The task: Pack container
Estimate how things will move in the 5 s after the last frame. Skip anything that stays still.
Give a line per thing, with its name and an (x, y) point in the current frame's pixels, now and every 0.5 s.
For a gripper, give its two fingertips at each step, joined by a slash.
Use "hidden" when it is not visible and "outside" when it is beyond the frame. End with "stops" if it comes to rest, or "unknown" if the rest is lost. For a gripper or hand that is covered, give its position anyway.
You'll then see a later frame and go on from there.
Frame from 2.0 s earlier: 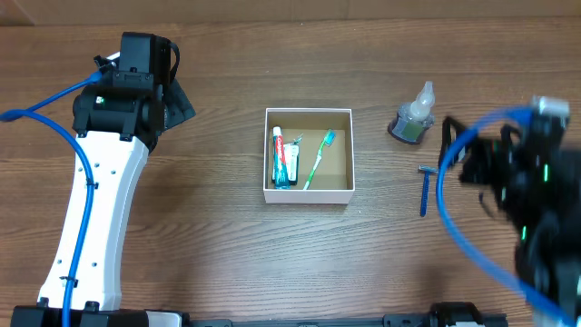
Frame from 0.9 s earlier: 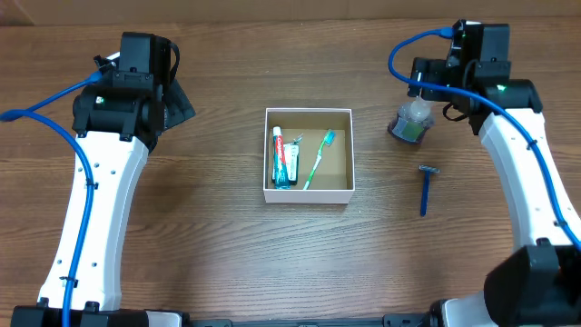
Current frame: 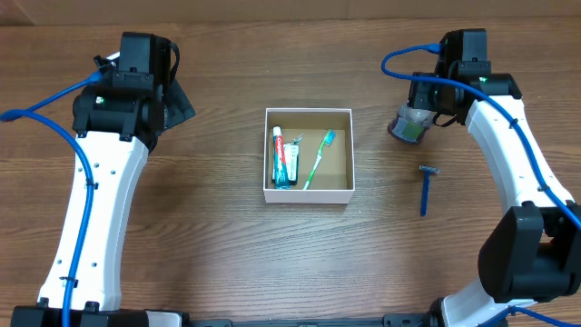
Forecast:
clear soap pump bottle: (413, 118) (413, 118) (414, 118) (417, 117) (421, 116) (392, 121) (347, 134) (336, 139) (331, 136) (340, 127) (341, 122)
robot's right gripper: (413, 92)/(441, 95) (411, 95)/(439, 97) (417, 95)/(433, 97) (420, 100)/(431, 101) (426, 96)/(437, 97) (386, 93)/(398, 91) (340, 95)/(351, 92) (322, 90)/(333, 87) (322, 100)/(331, 98) (332, 90)/(341, 88) (337, 86)/(346, 83)

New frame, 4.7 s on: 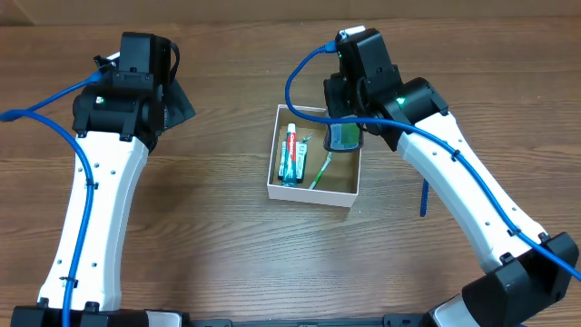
clear soap pump bottle: (344, 123) (339, 122) (333, 122) (335, 124) (333, 127) (328, 129) (327, 128) stops
robot's right gripper: (338, 86)/(347, 84) (334, 87)/(342, 85) (325, 86)/(333, 84) (328, 87)/(336, 85) (327, 95)/(339, 92) (326, 104)/(347, 98) (326, 108)/(347, 101) (319, 112)/(344, 104) (331, 108)/(358, 101) (423, 140)/(458, 147) (417, 164)/(449, 175)

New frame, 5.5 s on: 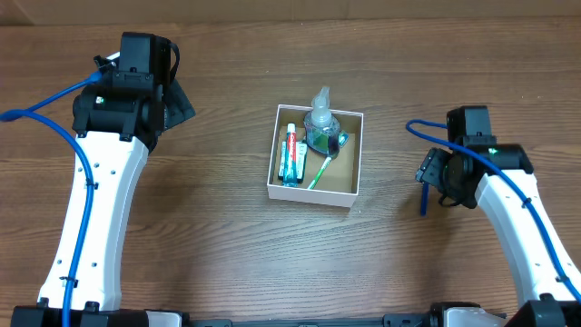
blue razor: (426, 189) (426, 189) (426, 189) (425, 189) (423, 188) (421, 182) (421, 165) (395, 150) (342, 157) (318, 166) (321, 171)
robot's right gripper: (427, 174)/(459, 189) (411, 181)/(450, 194) (406, 192)/(442, 202) (415, 194)/(435, 197) (419, 199)/(426, 200) (416, 201)/(418, 201) (427, 170)/(429, 171) (396, 167)/(398, 167) (340, 173)/(342, 172) (315, 181)/(319, 180) (310, 183)/(332, 177)

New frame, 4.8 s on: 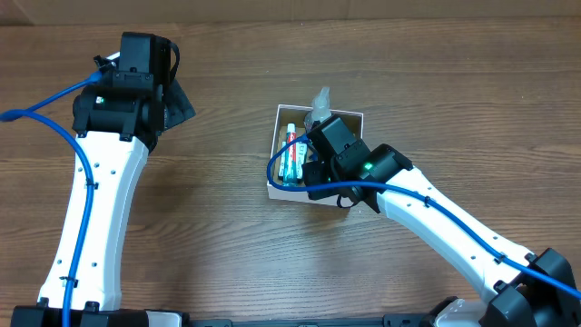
robot's right gripper: (306, 183)/(327, 177) (357, 164)/(384, 161) (390, 148)/(442, 153) (390, 148)/(442, 153) (453, 75)/(510, 84) outside (492, 195)/(566, 185) (437, 177)/(493, 171) (421, 179)/(471, 174) (416, 181)/(464, 177) (414, 184)/(461, 181)

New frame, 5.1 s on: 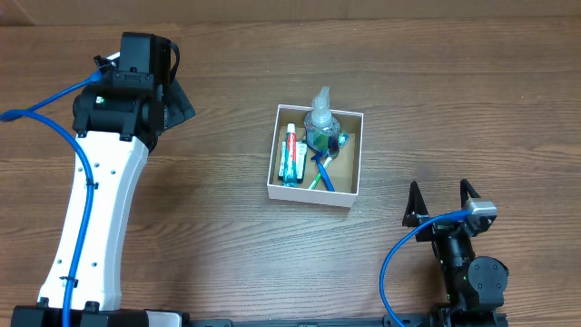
robot's left gripper: (121, 129)/(170, 103) (121, 129)/(170, 103) (117, 127)/(168, 100) (19, 222)/(76, 189) outside outside/(90, 324) (75, 243)/(118, 221) (139, 186)/(181, 179) (162, 186)/(214, 192) (168, 190)/(218, 198) (169, 190)/(219, 198)

